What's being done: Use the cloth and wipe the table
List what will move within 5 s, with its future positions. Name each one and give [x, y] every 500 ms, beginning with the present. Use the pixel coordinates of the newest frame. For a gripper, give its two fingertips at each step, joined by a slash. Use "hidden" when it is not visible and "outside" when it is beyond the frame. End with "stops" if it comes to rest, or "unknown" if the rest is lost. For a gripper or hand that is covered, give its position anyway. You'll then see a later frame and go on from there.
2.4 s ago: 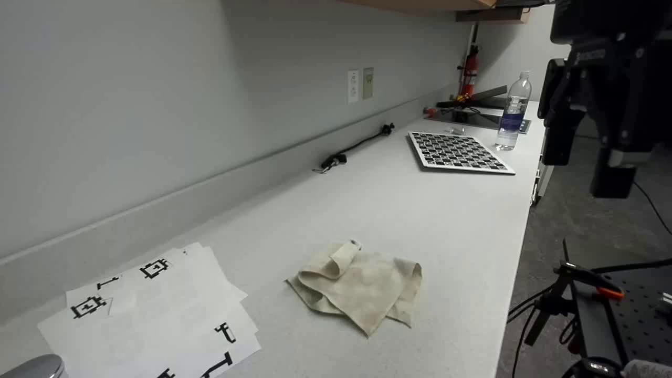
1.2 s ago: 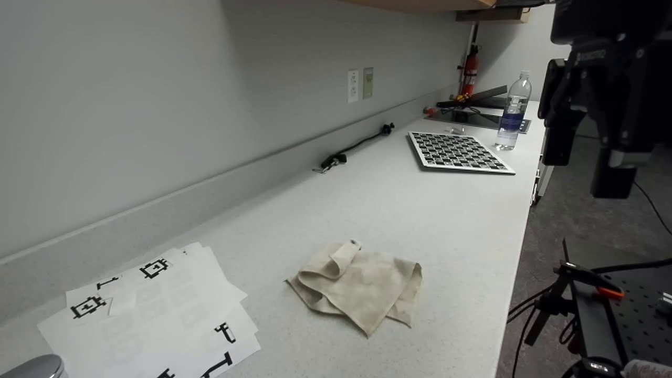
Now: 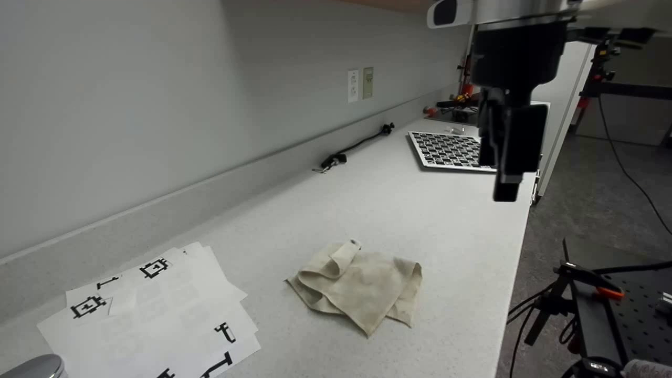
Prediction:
beige cloth: [358, 287] [358, 287] [358, 287] [358, 287] [358, 287] [354, 286] [339, 281] [315, 268] [291, 256] [269, 230] [270, 222]
gripper: [487, 163]/[503, 196] [420, 180]/[423, 214] [405, 189]/[406, 224] [401, 194]/[400, 227] [369, 229]/[365, 262] [361, 259]/[363, 294] [348, 266]/[349, 293] [340, 273]/[340, 279] [313, 262]/[313, 265] [279, 226]/[279, 229] [280, 217]/[279, 220]

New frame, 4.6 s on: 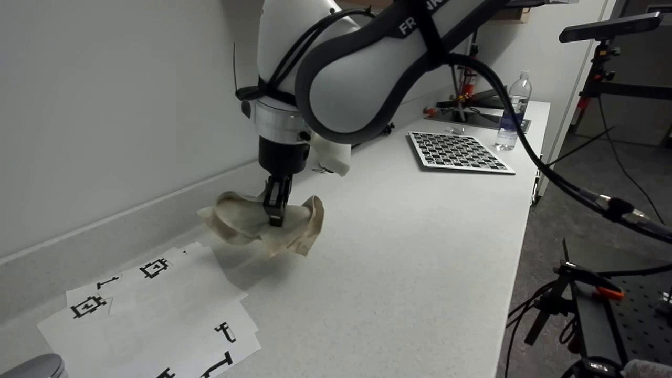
beige cloth: [265, 223] [272, 222] [284, 233] [304, 219] [315, 213] [312, 219] [297, 234] [262, 263] [260, 260] [289, 235] [311, 221]
gripper: [278, 220]/[277, 223] [282, 221]/[281, 223] [293, 234]/[292, 236] [312, 221]/[311, 223] [330, 206]/[329, 208] [331, 207]/[330, 209] [308, 237]/[306, 239] [267, 271]/[265, 273] [268, 262]/[267, 265] [297, 233]/[296, 235] [327, 218]/[326, 220]

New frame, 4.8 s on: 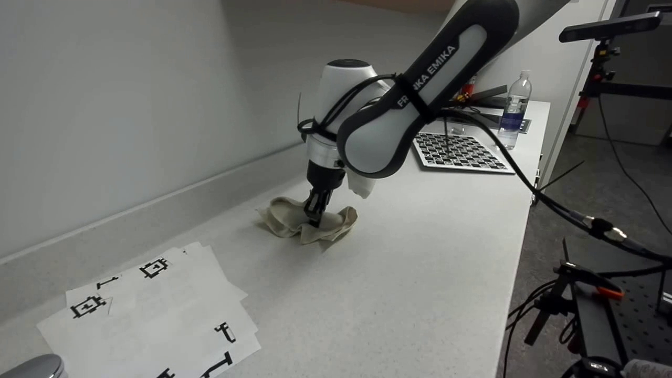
beige cloth: [309, 220] [315, 222] [317, 228] [302, 252] [306, 241] [323, 223] [339, 213] [338, 226] [339, 255] [358, 282] [369, 327]
gripper: [316, 223]/[315, 225] [338, 214]/[337, 216] [326, 227]/[325, 229] [301, 266]/[300, 269] [303, 256]/[302, 258] [331, 224]/[330, 226] [353, 208]/[352, 210] [341, 227]/[340, 229] [350, 253]/[350, 256] [368, 264]/[368, 277] [372, 247]/[374, 287]

